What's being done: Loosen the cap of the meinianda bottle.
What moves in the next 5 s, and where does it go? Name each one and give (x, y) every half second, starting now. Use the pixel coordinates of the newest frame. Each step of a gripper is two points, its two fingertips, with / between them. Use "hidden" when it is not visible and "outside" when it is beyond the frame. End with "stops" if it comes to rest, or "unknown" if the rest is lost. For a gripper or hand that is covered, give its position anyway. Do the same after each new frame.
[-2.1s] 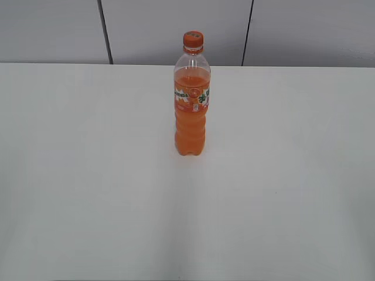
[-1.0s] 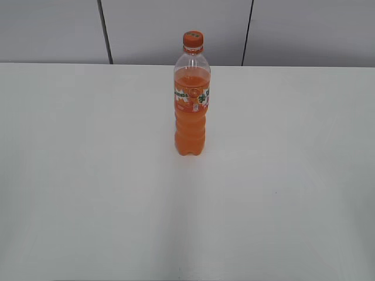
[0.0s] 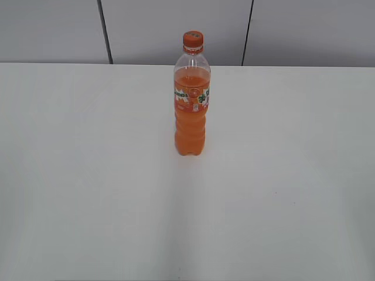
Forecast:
robot's left gripper: outside outside outside outside outside outside (28, 39)/(50, 47) (87, 56)/(101, 67) (123, 76)/(138, 94) (147, 91)/(158, 107) (169, 94)/(180, 111)

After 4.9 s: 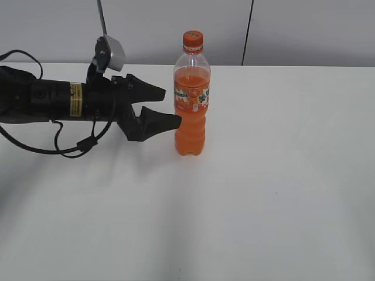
orange Mirinda soda bottle: (191, 101) (191, 101) (191, 101) (197, 102) (226, 111) (262, 114) (264, 119) (267, 123) stops
orange bottle cap: (193, 39) (193, 39) (193, 39) (199, 40) (233, 48) (277, 51) (280, 56) (284, 61) stops
robot's left gripper: (164, 93)/(175, 110) (182, 94)/(193, 111) (190, 97)/(201, 112) (194, 100)/(202, 111) (229, 107)/(237, 121) (265, 114)/(276, 131) (264, 121)/(275, 137) stops

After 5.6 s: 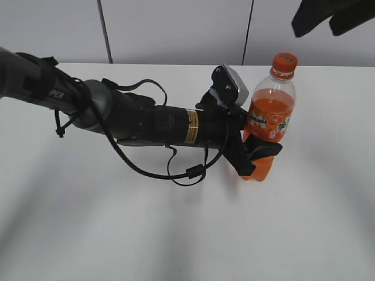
orange bottle cap: (285, 63) (285, 63) (285, 63) (285, 63) (284, 63) (284, 62) (285, 57) (286, 51) (287, 44) (323, 23) (359, 14)
robot's right gripper: (309, 35)/(340, 32) (282, 56)/(312, 52) (277, 68)/(305, 64) (282, 68)/(299, 65) (284, 69)/(296, 62) (290, 73)/(290, 59) (293, 74)/(285, 59) (292, 74)/(281, 59) (296, 63)/(285, 46) (329, 32)/(331, 15) outside

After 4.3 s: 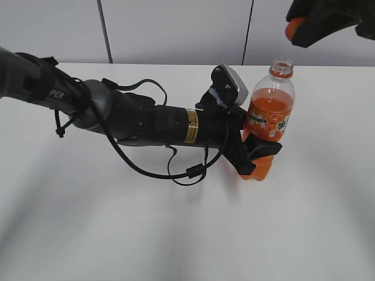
orange bottle cap: (297, 30) (357, 15) hidden (367, 131) (360, 143) (352, 155) (348, 160) stops
robot's left gripper: (262, 122)/(274, 137) (262, 122)/(274, 137) (262, 122)/(274, 137) (262, 122)/(274, 137) (262, 122)/(274, 137) (262, 122)/(274, 137) (261, 119)/(276, 140) (244, 132)/(255, 154) (204, 134)/(210, 151) (127, 23)/(145, 38) (27, 17)/(51, 28)
robot's right gripper: (306, 46)/(299, 28) (355, 21)/(366, 9) outside outside (354, 145)/(367, 145) (349, 159)/(365, 158) (343, 160)/(369, 159) (348, 149)/(374, 147) (366, 107)/outside outside outside

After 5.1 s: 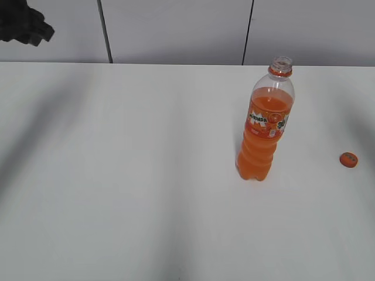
robot's left gripper: (13, 24)/(37, 33) outside outside outside outside outside stops

